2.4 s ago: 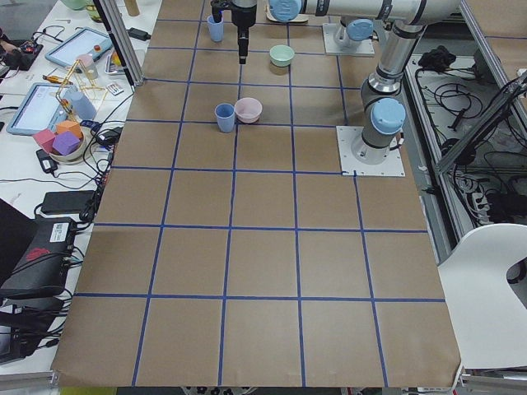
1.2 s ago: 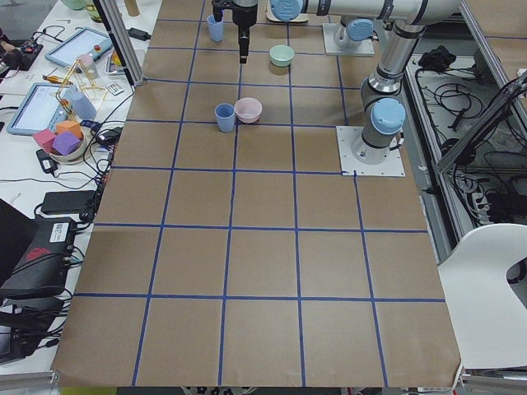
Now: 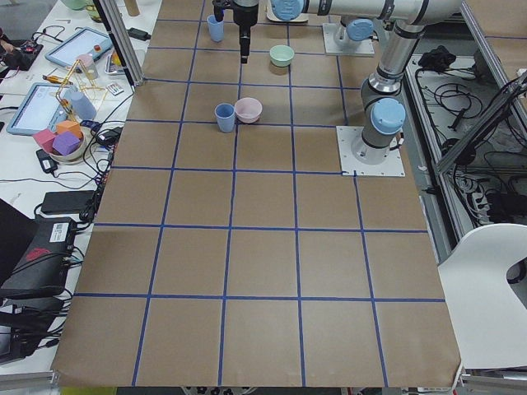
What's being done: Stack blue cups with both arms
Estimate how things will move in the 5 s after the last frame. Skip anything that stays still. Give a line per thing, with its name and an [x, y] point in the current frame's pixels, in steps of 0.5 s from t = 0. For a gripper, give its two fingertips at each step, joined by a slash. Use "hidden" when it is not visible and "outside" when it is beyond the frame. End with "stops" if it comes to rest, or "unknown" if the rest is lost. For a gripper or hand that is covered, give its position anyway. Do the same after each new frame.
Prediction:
blue cup: [225, 118] [225, 118] [225, 118] [225, 118] [225, 118] [219, 110] [213, 100] [223, 75] [241, 70] [248, 73] [249, 74]
blue cup: [216, 28] hidden hidden hidden [216, 28] hidden hidden [216, 28] [218, 29] [220, 20] [225, 17]
robot's left gripper: [244, 64]/[243, 48] [244, 64]/[243, 48] [231, 76]/[232, 60] [215, 106]/[216, 91] [223, 112]/[224, 100] [223, 109]/[223, 108] [214, 94]/[214, 93] [223, 64]/[223, 63] [244, 60]/[244, 60] [247, 65]/[247, 65] [249, 67]/[248, 59]
robot's right gripper: outside outside outside outside [204, 6]/outside [211, 16]/[211, 6] [219, 22]/[218, 13] [220, 28]/[220, 22] [221, 29]/[221, 28] [221, 19]/[221, 18] [223, 8]/[223, 8]

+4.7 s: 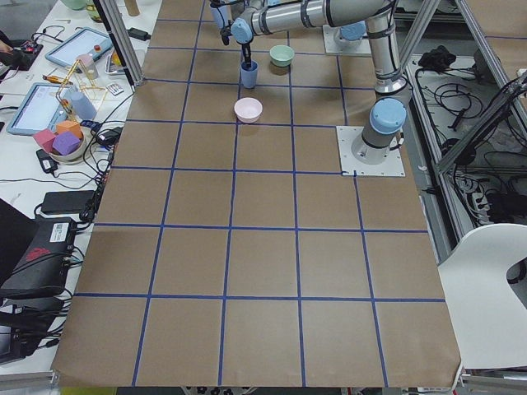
blue cup: [220, 14] [229, 19] [238, 25] [247, 30] [250, 46] [250, 54] [250, 60] stops
robot's left gripper: [249, 67]/[249, 66] [248, 60]/[246, 48] [248, 44]/[246, 29] [244, 65]/[244, 50] [237, 69]/[238, 53] stops
robot's right gripper: [221, 13]/[221, 13] [224, 4]/[224, 4] [231, 3]/[231, 3] [246, 24]/[246, 23] [251, 44]/[251, 44] [252, 50]/[252, 50] [252, 52]/[252, 51] [250, 53]/[250, 50] [247, 50]/[248, 44] [250, 31]/[251, 21] [254, 13]/[254, 3]

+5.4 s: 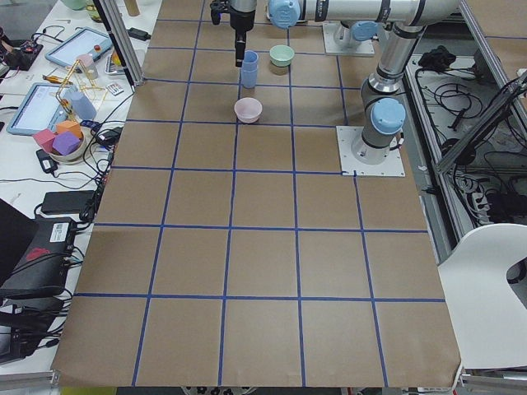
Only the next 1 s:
robot's right gripper: [254, 7]/outside outside outside

